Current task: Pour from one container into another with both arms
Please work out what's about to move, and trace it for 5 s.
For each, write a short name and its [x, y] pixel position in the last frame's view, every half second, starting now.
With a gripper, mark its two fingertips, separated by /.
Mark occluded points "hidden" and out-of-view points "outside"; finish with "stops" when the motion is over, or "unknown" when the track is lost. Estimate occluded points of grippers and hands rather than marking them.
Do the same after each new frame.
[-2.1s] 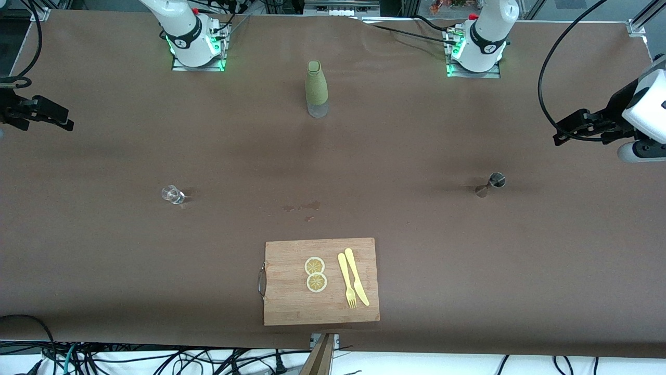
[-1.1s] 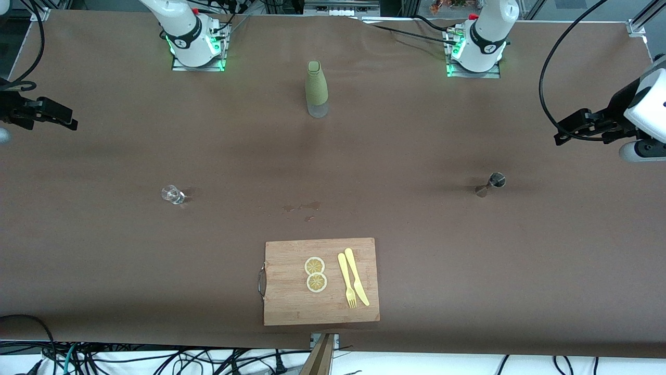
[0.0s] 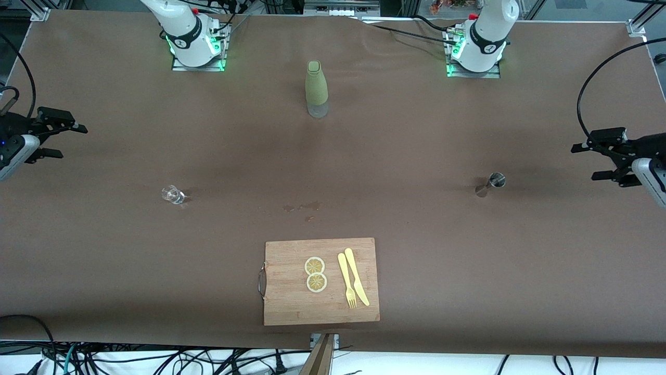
small clear glass cup: [174, 195] [174, 195] [174, 195] [174, 195] [174, 195] [174, 195] [174, 195] [174, 195] [176, 196] [192, 201] [227, 203]
robot's left gripper: [573, 150]/[592, 175] [557, 161]/[562, 192] [534, 171]/[537, 200] [515, 176]/[520, 203] [499, 175]/[501, 202] [490, 173]/[492, 200] [487, 171]/[489, 197] [485, 172]/[486, 195] [485, 172]/[486, 193] [483, 179]/[484, 186] [482, 181]/[482, 188]
robot's right gripper: [61, 154]/[84, 131] [91, 185]/[100, 155] [122, 204]/[127, 174] [150, 209]/[154, 181] [164, 208]/[169, 182] [175, 210]/[180, 184] [183, 212]/[189, 186] [189, 205]/[191, 194] [191, 201]/[192, 198] [212, 204]/[212, 200] [248, 203]/[248, 199]

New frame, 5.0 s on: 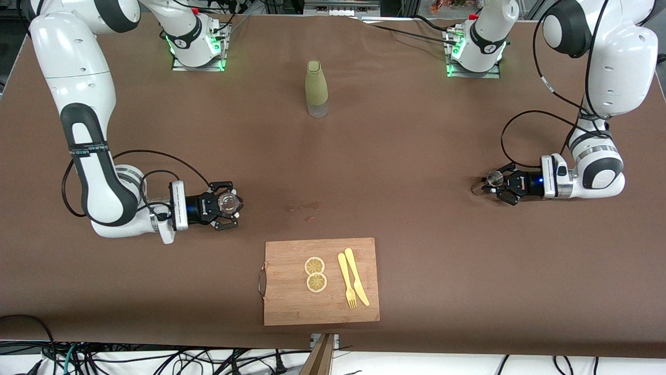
small clear glass cup: [230, 203] [264, 202] [297, 201] [321, 199] [331, 194] [340, 190] [339, 189] [338, 189] [341, 190] stops
metal jigger: [488, 183] [458, 185] [427, 187] [400, 189] [379, 193] [358, 197] [354, 197] [350, 197] stops
robot's left gripper: [481, 181]/[481, 188] [466, 184]/[466, 190] [429, 185]/[428, 192] [388, 186]/[387, 193] [364, 189]/[363, 196] [353, 196]/[353, 203] [346, 195]/[346, 202] stops
robot's right gripper: [250, 203]/[249, 199] [284, 207]/[284, 203] [318, 207]/[317, 202] [340, 203]/[340, 199] [345, 201]/[344, 196] [352, 193]/[352, 189] [347, 193]/[346, 189] [343, 193]/[343, 189] [338, 194]/[338, 190] stops

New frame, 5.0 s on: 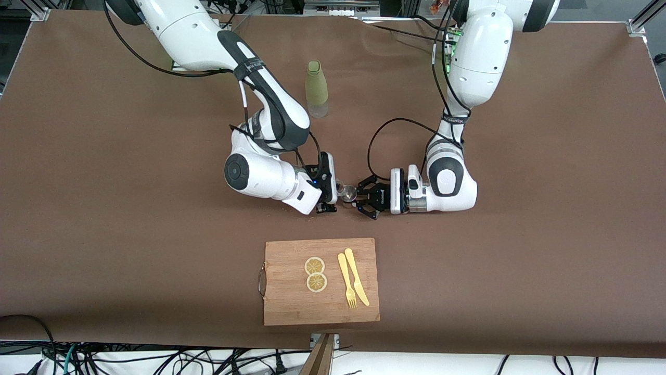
small clear glass cup: [344, 192] [344, 192] [343, 190] [315, 192] [285, 194] [250, 196] [211, 198] [174, 199] [180, 202] [186, 205] [190, 207]
metal jigger: [348, 197] [348, 197] [348, 197] [364, 201] [383, 207] [414, 206] [458, 198] [499, 191] stops
robot's left gripper: [344, 195]/[343, 202] [344, 195]/[343, 202] [343, 195]/[343, 202] [347, 199]/[347, 206] [365, 207]/[365, 214] [415, 206]/[415, 213] [463, 197]/[464, 204] [491, 189]/[491, 195] [495, 187]/[495, 193] stops
robot's right gripper: [338, 194]/[337, 190] [339, 194]/[338, 190] [344, 193]/[344, 189] [337, 193]/[337, 189] [308, 196]/[307, 192] [258, 196]/[257, 192] [208, 197]/[207, 193] [193, 200]/[193, 196] [204, 207]/[204, 204] [209, 211]/[209, 202] [198, 219]/[198, 193]

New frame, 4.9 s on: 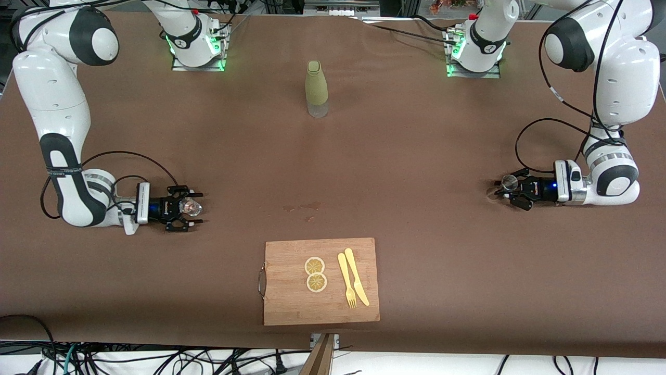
robot's left gripper: [494, 185]/[495, 193] [507, 180]/[508, 205] [539, 179]/[537, 207] [566, 163]/[575, 190] [555, 144]/[579, 164] [569, 128]/[605, 150] [583, 125]/[627, 132] [570, 122]/[612, 123] [560, 123]/[602, 125] stops
robot's right gripper: [202, 219]/[202, 195] [171, 213]/[170, 186] [138, 203]/[135, 174] [109, 190]/[110, 161] [91, 169]/[102, 144] [79, 147]/[105, 130] [72, 132]/[110, 126] [64, 128]/[103, 128] [64, 129]/[100, 133] [58, 126]/[95, 130] [69, 127]/[107, 130]

